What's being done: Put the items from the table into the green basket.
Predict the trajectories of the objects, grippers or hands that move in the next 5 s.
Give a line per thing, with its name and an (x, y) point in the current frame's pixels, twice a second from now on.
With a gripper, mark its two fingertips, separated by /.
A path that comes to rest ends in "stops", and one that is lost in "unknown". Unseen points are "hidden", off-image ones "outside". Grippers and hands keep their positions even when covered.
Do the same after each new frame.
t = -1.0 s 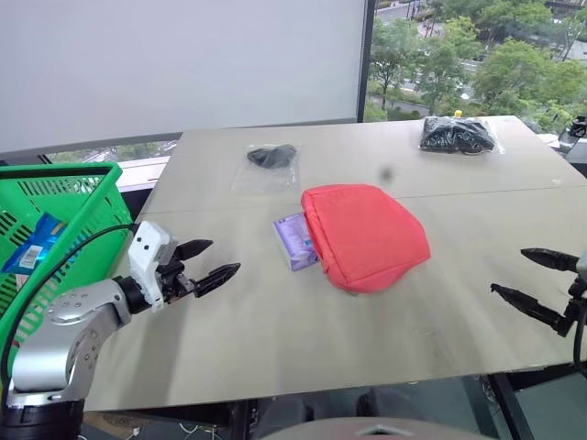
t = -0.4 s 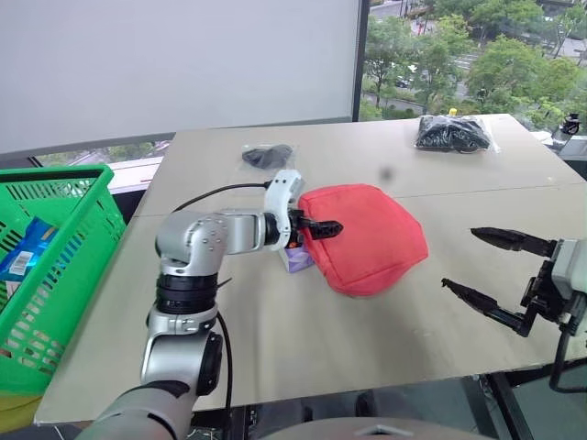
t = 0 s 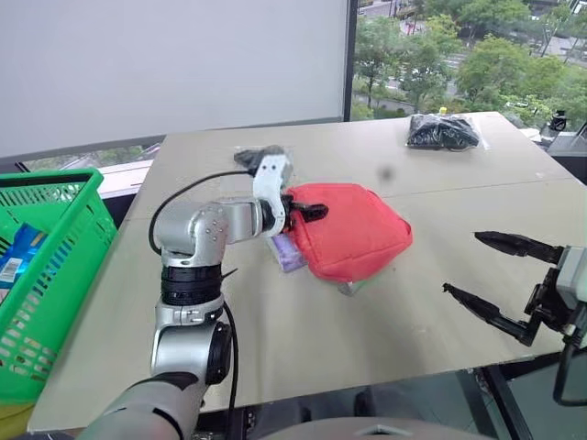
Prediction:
red fabric pouch: (348, 230) (351, 230) (348, 215) (221, 178) (238, 192) (236, 195) (227, 198) (219, 198) (252, 191) (282, 186) (258, 192)
purple tissue pack: (300, 239) (303, 238) (301, 239) (312, 235) (307, 234) (306, 236) (297, 228) (257, 194) (144, 223) (61, 242) hidden
green and blue can: (360, 262) (362, 263) (354, 260) (360, 250) (356, 248) (353, 249) (352, 252) (374, 267) (417, 292) (451, 310) (433, 301)
left gripper: (328, 210)/(320, 212) (318, 211)/(312, 212) (314, 203)/(308, 209) (208, 171)/(202, 174) (235, 202)/(223, 203) (306, 224)/(288, 203) (294, 224)/(286, 211) (241, 178)/(232, 182) (120, 154)/(105, 155) (71, 123)/(58, 114) (195, 188)/(183, 178)
right gripper: (443, 285)/(474, 235) (444, 285)/(475, 234) (441, 279)/(474, 228) (415, 248)/(449, 199) (415, 253)/(447, 205) (414, 258)/(445, 210) (420, 274)/(449, 227) (401, 261)/(427, 209) (372, 253)/(390, 193) (359, 244)/(374, 181) (390, 273)/(406, 212)

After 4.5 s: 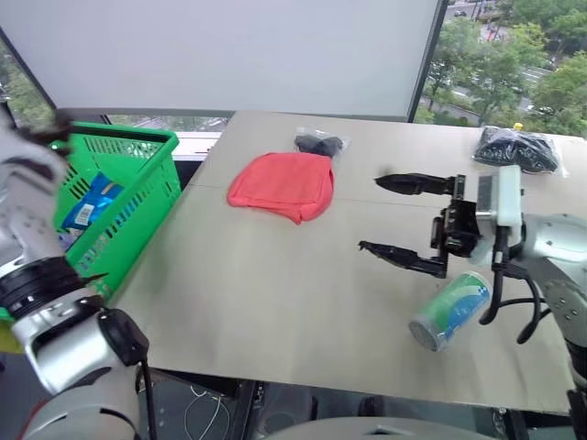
red fabric pouch: (282, 186) (258, 192) (234, 198) (220, 202) (214, 207) (209, 210) (218, 202) (243, 193) (273, 183) (272, 184) (258, 189)
green and blue can: (451, 310) (433, 301) (415, 292) (406, 286) (412, 285) (415, 279) (348, 211) (207, 121) (33, 115) (80, 207) (6, 295)
left gripper: (71, 123)/(58, 114) (195, 188)/(183, 178) (319, 254)/(308, 243) (397, 299)/(388, 287) (407, 305)/(400, 287) (410, 303)/(405, 282) (351, 235)/(338, 223) (225, 152)/(197, 143) (68, 150)/(39, 137) (60, 154)/(26, 159) (274, 169)/(242, 150)
right gripper: (359, 244)/(374, 181) (390, 273)/(406, 212) (422, 302)/(438, 244) (450, 317)/(467, 262) (473, 303)/(494, 250) (492, 284)/(515, 235) (461, 262)/(479, 210) (386, 209)/(398, 153) (339, 183)/(352, 127) (338, 189)/(350, 132) (425, 206)/(452, 179)

